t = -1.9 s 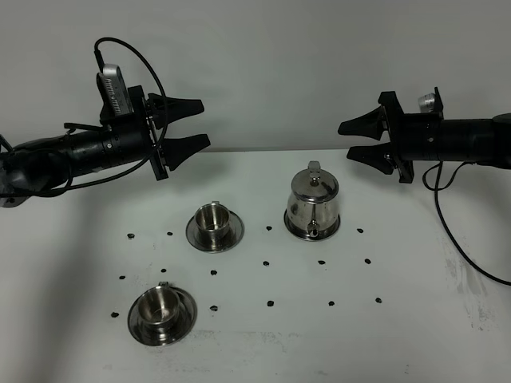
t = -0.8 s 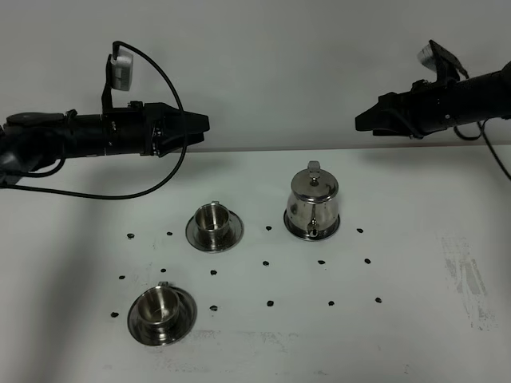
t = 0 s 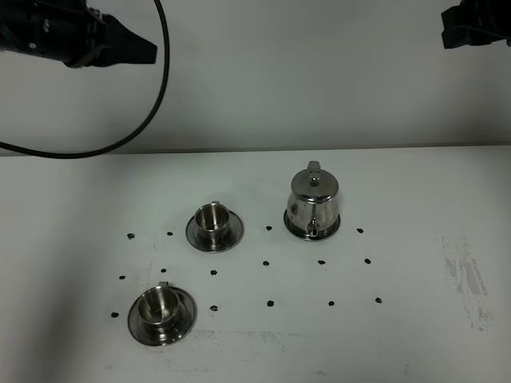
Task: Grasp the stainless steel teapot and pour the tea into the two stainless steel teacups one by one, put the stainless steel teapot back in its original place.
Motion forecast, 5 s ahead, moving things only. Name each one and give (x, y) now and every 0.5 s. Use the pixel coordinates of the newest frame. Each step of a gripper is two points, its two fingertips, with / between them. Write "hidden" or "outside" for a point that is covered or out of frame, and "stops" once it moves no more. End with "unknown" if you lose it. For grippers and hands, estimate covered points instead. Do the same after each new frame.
left gripper: (157, 53)/(153, 56) (67, 45)/(65, 49) outside outside outside outside outside outside outside outside outside
right gripper: (443, 40)/(442, 18) (482, 24)/(485, 9) (489, 72)/(495, 64) (421, 106)/(453, 91) (367, 137)/(401, 119) (327, 168)/(358, 149) (314, 164)/(344, 146) (306, 152)/(337, 136) (297, 134)/(327, 121) (286, 111)/(316, 101) (289, 126)/(319, 119)

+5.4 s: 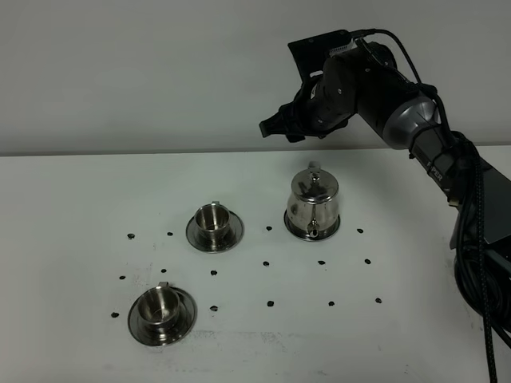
right gripper: (291, 139)/(321, 132) (298, 154)/(328, 148) (301, 165)/(332, 157) (312, 170)/(342, 158) (323, 173)/(351, 158) (333, 171)/(359, 155) (342, 163)/(368, 147) (353, 135)/(378, 119) (371, 155)/(373, 132) (379, 177)/(369, 151) (377, 199)/(365, 174)

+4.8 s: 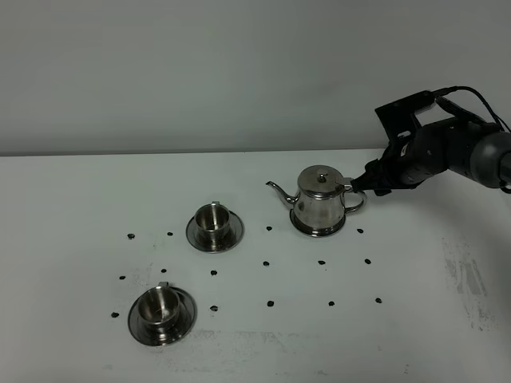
right gripper: (377, 193)/(367, 168) (378, 207)/(362, 183) (374, 216)/(355, 192) (366, 223)/(348, 199) (363, 230)/(346, 204) (369, 217)/(368, 196) (368, 187)/(405, 176) (321, 194)/(357, 185) (312, 201)/(350, 194) (311, 206)/(348, 199) (309, 210)/(345, 203)

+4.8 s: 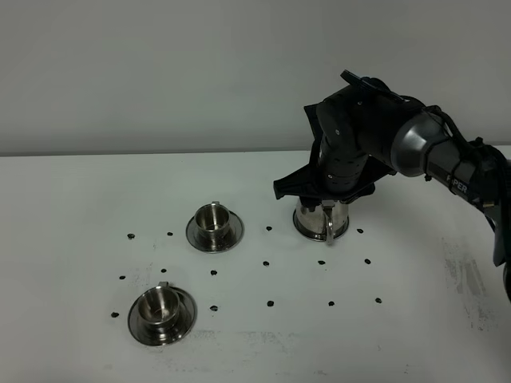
stainless steel teapot: (323, 203) (323, 203) (321, 201) (320, 201) (318, 199) (314, 196) (313, 194) (312, 184) (297, 167) (280, 179) (256, 227)
right gripper: (310, 208)/(347, 201) (308, 213)/(343, 206) (308, 221)/(342, 213) (312, 222)/(343, 213) (318, 222)/(338, 215) (323, 221)/(332, 218) (324, 220)/(333, 217) (323, 211)/(332, 208) (311, 200)/(319, 196) (301, 218)/(309, 214) (288, 268)/(296, 263)

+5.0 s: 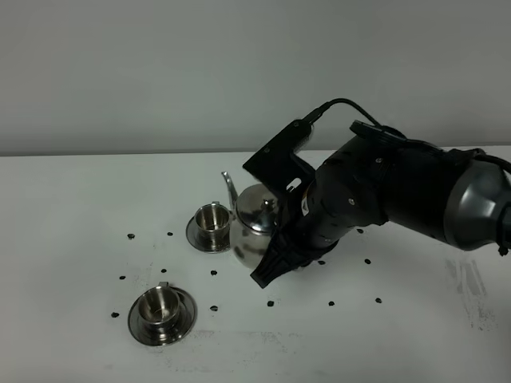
stainless steel teapot: (259, 224) (231, 255) (238, 262) (234, 271) (231, 274) (230, 267) (231, 266) (232, 269) (233, 269) (230, 265) (228, 261)
right gripper: (289, 266)/(297, 261) (271, 290)/(278, 285) (276, 283)/(282, 278) (275, 282)/(279, 276) (273, 278)/(277, 272) (270, 269)/(273, 263) (269, 265)/(272, 259) (270, 265)/(272, 259) (269, 264)/(272, 257) (266, 259)/(269, 253) (264, 255)/(267, 248)

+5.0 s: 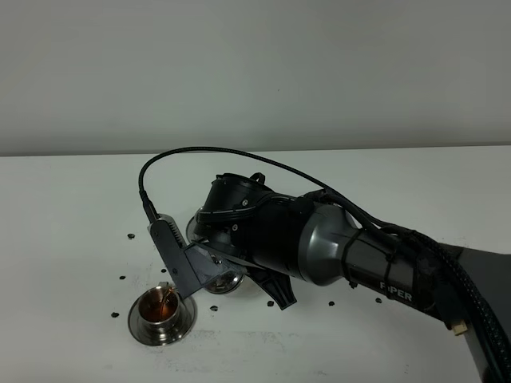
stainless steel teapot: (228, 261) (228, 261) (228, 259) (228, 258) (228, 257) (228, 257) (226, 261) (226, 264) (230, 264) (219, 247) (237, 278)
right gripper: (264, 255)/(267, 248) (263, 254)/(266, 247) (263, 251)/(266, 244) (263, 250)/(266, 243) (263, 248)/(266, 241) (262, 246)/(264, 240) (261, 250)/(263, 244) (262, 257)/(264, 250) (269, 265)/(272, 258) (261, 267)/(267, 261) (280, 311)/(288, 305)

